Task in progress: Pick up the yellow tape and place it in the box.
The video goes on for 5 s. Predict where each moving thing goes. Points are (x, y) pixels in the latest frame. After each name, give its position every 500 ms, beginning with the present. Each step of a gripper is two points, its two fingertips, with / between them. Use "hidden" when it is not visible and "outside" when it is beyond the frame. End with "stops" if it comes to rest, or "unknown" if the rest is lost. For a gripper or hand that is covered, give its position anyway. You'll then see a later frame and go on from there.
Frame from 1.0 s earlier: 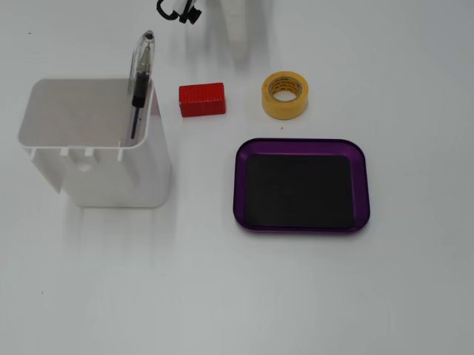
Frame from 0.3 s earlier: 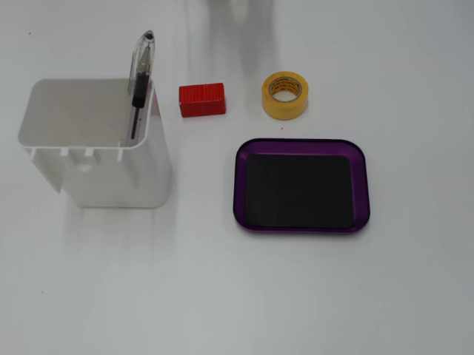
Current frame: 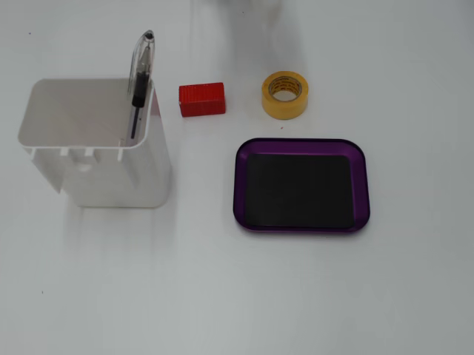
yellow tape roll: (285, 95) (285, 95) (285, 95) (285, 94) (277, 78) (313, 99) (309, 174) (343, 169) (334, 175) (332, 180) (332, 180)
white robot gripper: (275, 18)/(268, 28) (300, 55)/(281, 46) (295, 81)/(283, 70) (279, 89)/(273, 76) (270, 70)/(268, 64) (306, 93)/(301, 84) (303, 163)/(299, 153) (336, 158)/(333, 149) (340, 135)/(329, 129) (355, 105)/(335, 100) outside

